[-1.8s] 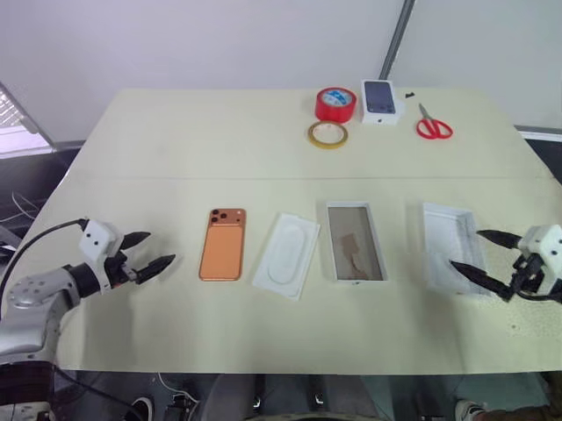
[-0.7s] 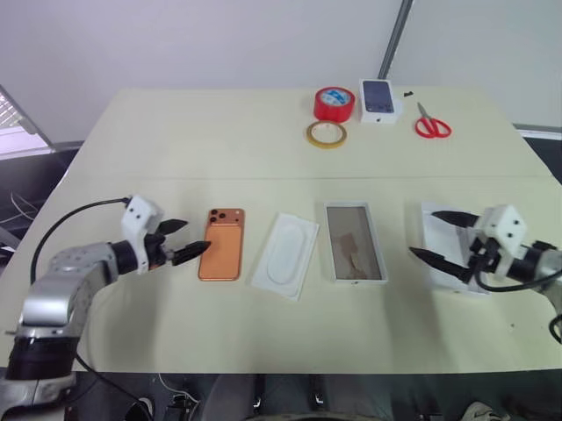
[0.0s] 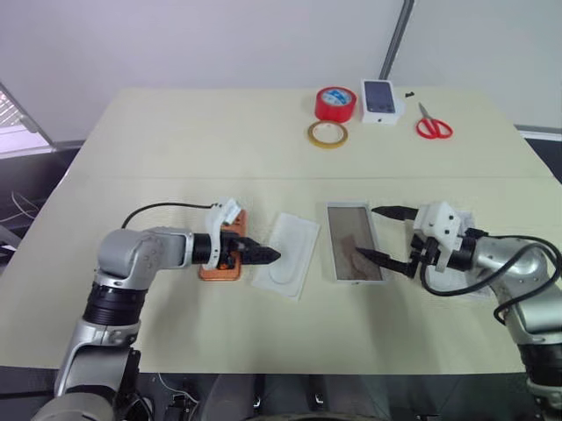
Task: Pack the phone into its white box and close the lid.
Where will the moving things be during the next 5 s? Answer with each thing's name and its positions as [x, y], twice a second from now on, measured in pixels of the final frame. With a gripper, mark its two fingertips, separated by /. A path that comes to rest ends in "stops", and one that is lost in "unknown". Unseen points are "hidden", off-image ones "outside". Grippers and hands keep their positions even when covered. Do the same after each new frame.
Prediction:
white moulded insert tray: [286, 255] [288, 255] [288, 241] [287, 225] [294, 211] [313, 214] [322, 222] [319, 226] [318, 227] [315, 228] [313, 230]
white box base with brown interior: [355, 243] [356, 243] [355, 242] [352, 240] [331, 234] [319, 232] [319, 232] [319, 232] [319, 232] [317, 233] [314, 234]
left gripper: [281, 255]/[269, 252] [281, 253]/[275, 253] [279, 239]/[273, 240] [276, 225]/[272, 227] [281, 213]/[277, 216] [300, 215]/[296, 218] [310, 220]/[307, 222] [302, 211]/[291, 214] [260, 191]/[242, 186] [230, 201]/[211, 192] [220, 218]/[206, 214]
right gripper: [355, 248]/[371, 210] [350, 248]/[366, 210] [350, 272]/[357, 240] [345, 285]/[346, 266] [318, 273]/[319, 265] [343, 266]/[347, 249] [371, 255]/[379, 234] [357, 239]/[363, 223] [321, 233]/[323, 226] [301, 239]/[303, 237] [278, 243]/[279, 241]

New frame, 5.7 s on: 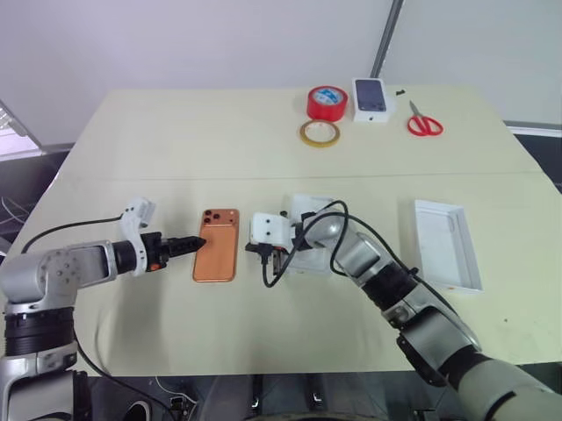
orange phone: [216, 245] [220, 243] [223, 239] [225, 237] [223, 227] [224, 223] [250, 200] [272, 212] [284, 223] stops
white moulded insert tray: [310, 233] [308, 234] [307, 235] [306, 235] [303, 234] [298, 231] [287, 226] stops
white box base with brown interior: [310, 236] [308, 237] [307, 237] [306, 238] [303, 236] [298, 233] [287, 229] stops
left gripper: [206, 241]/[199, 246] [222, 242]/[213, 248] [233, 244]/[227, 249] [239, 243]/[233, 248] [237, 232]/[233, 236] [238, 229]/[233, 233] [265, 206]/[260, 211] [286, 218]/[280, 223] [302, 217]/[290, 225] [293, 230]/[281, 232] [268, 225]/[264, 228]
right gripper: [245, 249]/[246, 246] [243, 246]/[244, 244] [243, 244]/[244, 241] [245, 224]/[246, 220] [279, 263]/[281, 236] [290, 270]/[291, 259] [282, 268]/[283, 260] [312, 277]/[314, 252] [320, 256]/[325, 230] [311, 251]/[316, 225] [308, 240]/[312, 223]

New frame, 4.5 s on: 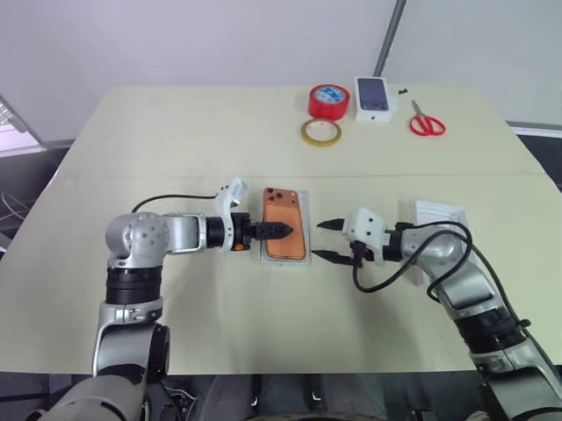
orange phone: [284, 224] [284, 225] [296, 226] [335, 235] [372, 248] [374, 249] [372, 249] [368, 247] [366, 246] [366, 246] [361, 245]
white moulded insert tray: [285, 226] [284, 226] [296, 227] [335, 236] [373, 249] [374, 250] [372, 249] [368, 248] [367, 247] [367, 247] [362, 246]
white box base with brown interior: [285, 229] [284, 229] [296, 230] [335, 238] [373, 251] [374, 252] [372, 251] [368, 250] [367, 249] [367, 249] [362, 247]
white box lid with orange phone picture: [449, 246] [449, 246] [454, 250] [463, 255] [465, 256] [468, 257] [470, 256] [466, 252] [463, 251] [458, 252] [427, 211]
left gripper: [293, 230]/[281, 232] [268, 225]/[264, 228] [259, 229]/[257, 227] [310, 240]/[308, 238] [339, 251]/[338, 248] [323, 241]/[321, 239] [299, 234]/[295, 224] [266, 242]/[259, 213] [257, 257]/[252, 216] [260, 270]/[257, 226] [266, 264]/[260, 222]
right gripper: [311, 251]/[316, 225] [308, 240]/[312, 223] [323, 228]/[323, 226] [359, 243]/[360, 241] [403, 257]/[404, 255] [416, 266]/[416, 264] [428, 274]/[436, 268] [426, 276]/[452, 260] [419, 274]/[450, 256] [435, 269]/[449, 272] [412, 223]/[418, 227]

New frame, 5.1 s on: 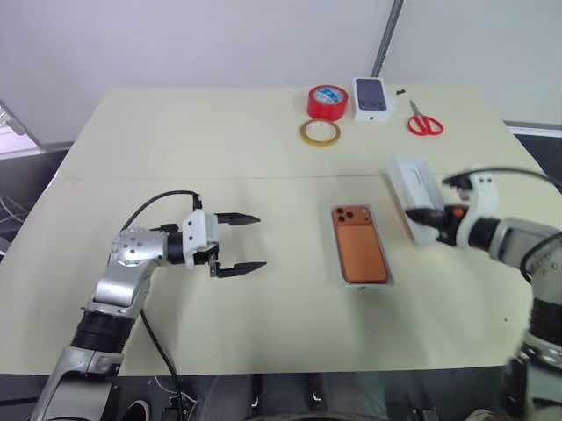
white box base with brown interior: [361, 246] [364, 247] [363, 247] [363, 247] [365, 248] [368, 249] [368, 249] stops
white box lid with orange phone picture: [420, 201] [329, 190] [326, 222] [333, 235] [345, 239] [357, 244] [361, 245] [364, 245] [364, 245] [365, 245] [371, 245]
left gripper: [267, 262]/[261, 220] [278, 241]/[264, 203] [293, 240]/[285, 220] [306, 236]/[303, 235] [314, 230]/[312, 228] [323, 223]/[321, 221] [325, 234]/[323, 232] [334, 245]/[332, 242] [335, 250]/[333, 247] [335, 254]/[334, 252] [341, 253]/[339, 252]
right gripper: [405, 211]/[410, 215] [325, 201]/[329, 206] [321, 225]/[327, 231] [330, 229]/[336, 235] [357, 228]/[362, 231] [385, 227]/[387, 226] [386, 228]/[387, 226] [386, 230]/[388, 228] [391, 229]/[393, 227] [395, 228]/[397, 226] [396, 234]/[398, 232]

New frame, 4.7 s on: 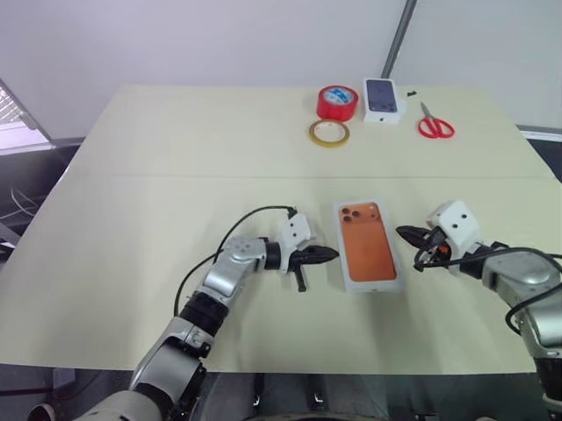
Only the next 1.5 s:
left gripper: [339, 254]/[337, 253] [342, 253]/[341, 251] [344, 250]/[342, 248] [354, 234]/[353, 232]
right gripper: [395, 230]/[397, 228] [397, 237]/[398, 235] [398, 243]/[400, 241] [385, 250]/[386, 248]

